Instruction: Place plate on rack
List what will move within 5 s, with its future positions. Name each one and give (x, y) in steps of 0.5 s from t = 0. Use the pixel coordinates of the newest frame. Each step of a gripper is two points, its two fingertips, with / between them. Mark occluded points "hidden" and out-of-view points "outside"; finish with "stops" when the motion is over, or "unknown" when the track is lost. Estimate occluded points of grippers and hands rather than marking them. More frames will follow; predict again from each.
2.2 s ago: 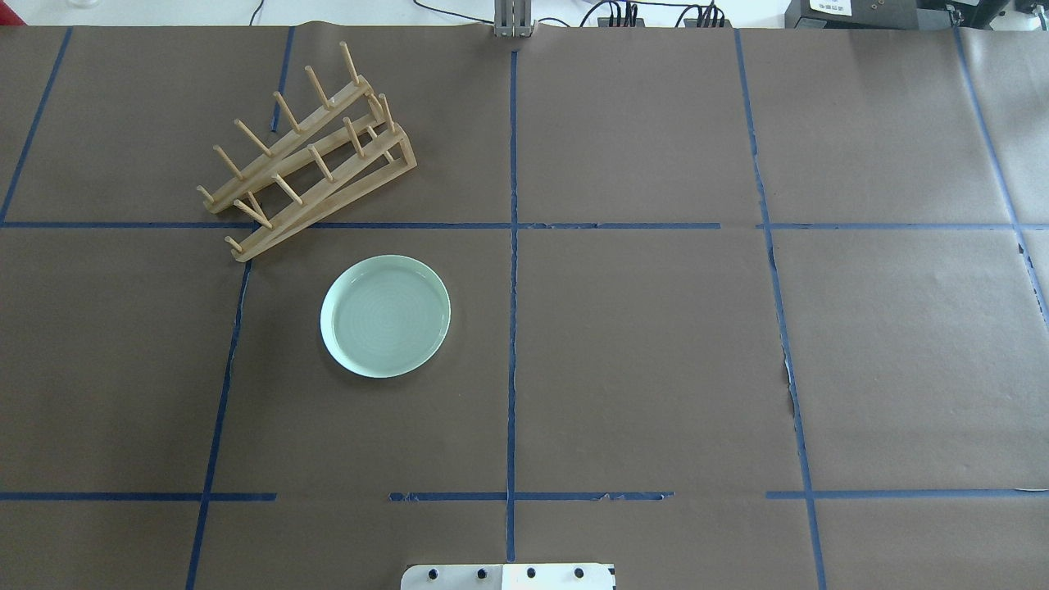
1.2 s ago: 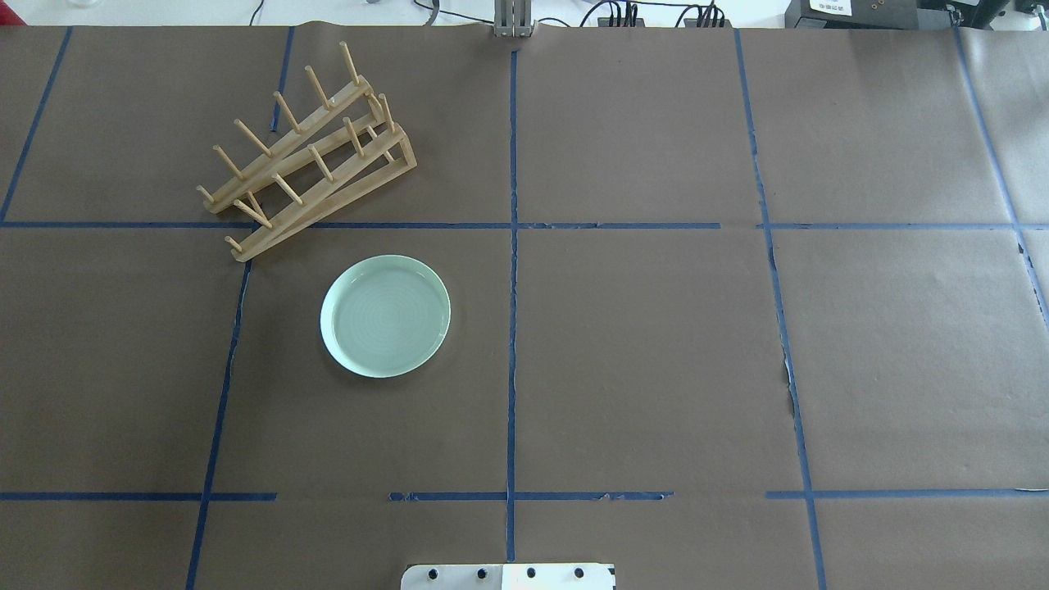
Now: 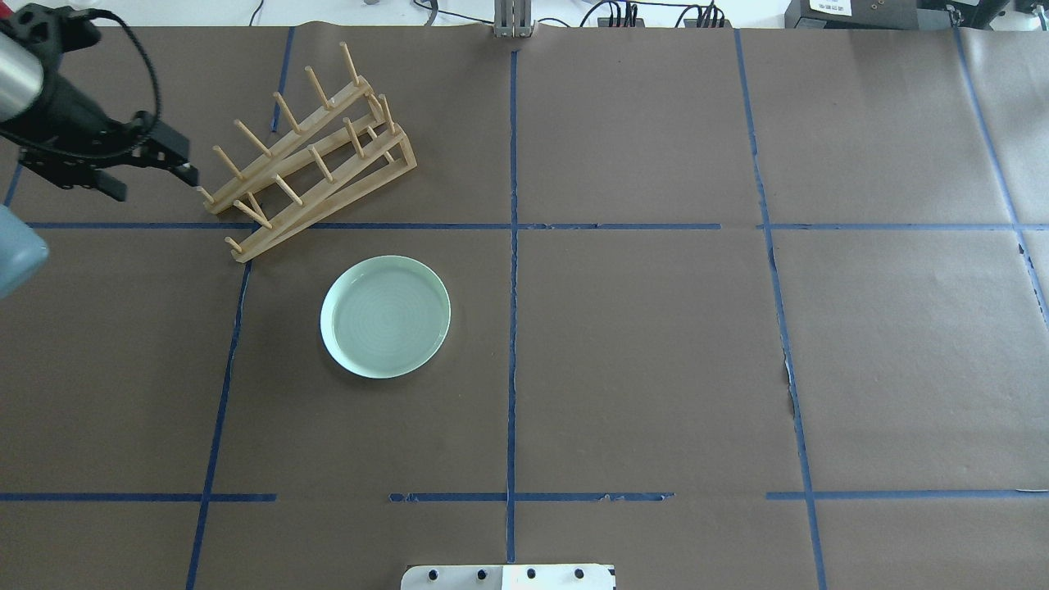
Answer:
pale green plate: (385, 316) (385, 316) (385, 316) (385, 316) (385, 316) (385, 316) (389, 308) (403, 221) (391, 122) (355, 44) (338, 20)
robot's left gripper: (121, 193)/(188, 182) (306, 274)/(370, 257) (392, 294)/(451, 278) (410, 296)/(465, 284) (414, 302)/(463, 293) (434, 303)/(449, 300) (450, 289)/(454, 288) (464, 194)/(466, 193) (412, 18)/(414, 16) outside outside

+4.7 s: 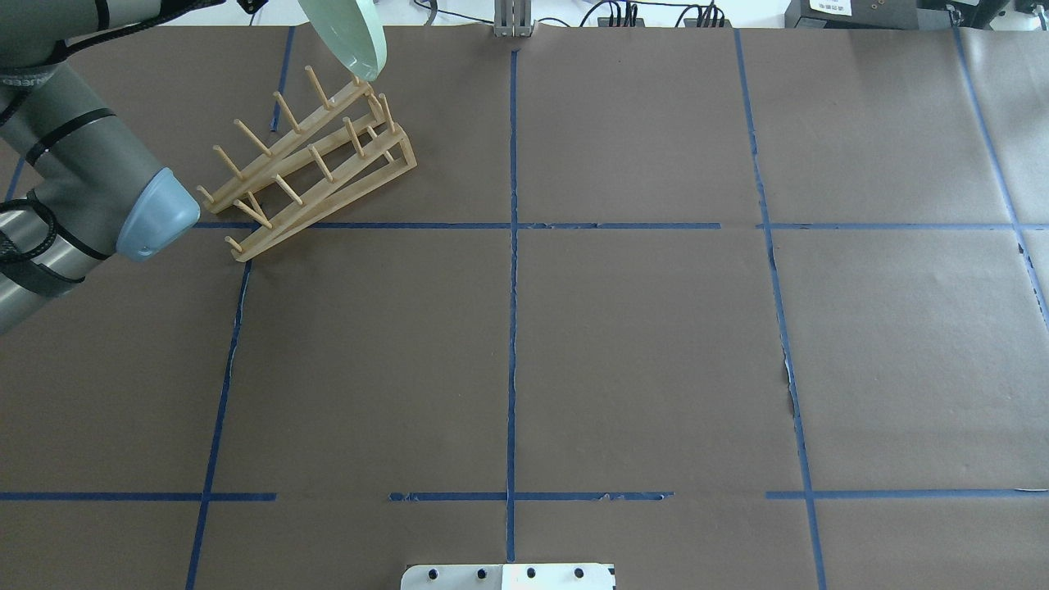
pale green plate: (341, 15) (336, 23) (332, 33) (342, 55) (345, 67) (351, 79) stops
robot's left gripper: outside outside outside outside (351, 25)/(351, 23) (354, 36)/(355, 34) (335, 38)/(356, 9) (210, 4)/outside outside/(78, 9) outside outside

